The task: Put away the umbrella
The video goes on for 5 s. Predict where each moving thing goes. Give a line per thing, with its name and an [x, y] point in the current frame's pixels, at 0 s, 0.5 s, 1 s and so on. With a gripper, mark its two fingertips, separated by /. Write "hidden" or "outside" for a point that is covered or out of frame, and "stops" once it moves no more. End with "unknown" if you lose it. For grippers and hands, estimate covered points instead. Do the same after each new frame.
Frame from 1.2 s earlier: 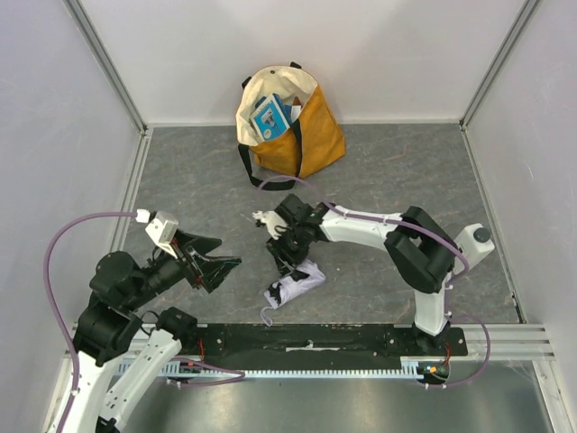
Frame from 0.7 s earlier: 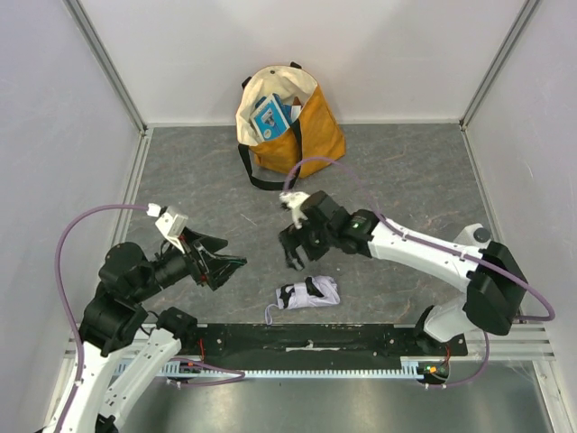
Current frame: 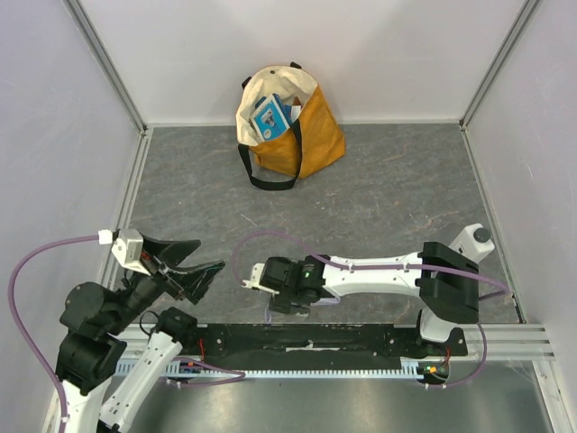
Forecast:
folded lavender umbrella: [308, 293] [316, 274] [327, 254] [325, 253] [325, 253] [331, 249] [341, 227] [345, 205] [352, 196] [359, 195] [383, 194]
robot's left gripper: [201, 240]/[223, 258] [206, 238]/[228, 254] [219, 237]/[241, 250] [206, 234]/[228, 247] [191, 239]/[214, 251] [191, 238]/[214, 250] [197, 234]/[221, 245] [203, 232]/[226, 243] stops
robot's right gripper: [301, 304]/[306, 275] [307, 275]/[314, 265] [314, 247]/[337, 240] [304, 259]/[327, 246] [310, 263]/[325, 253] [334, 255]/[338, 252] [341, 217]/[346, 217] [346, 201]/[353, 204] [353, 197]/[371, 202] [357, 199]/[364, 198] [386, 197]/[397, 191]

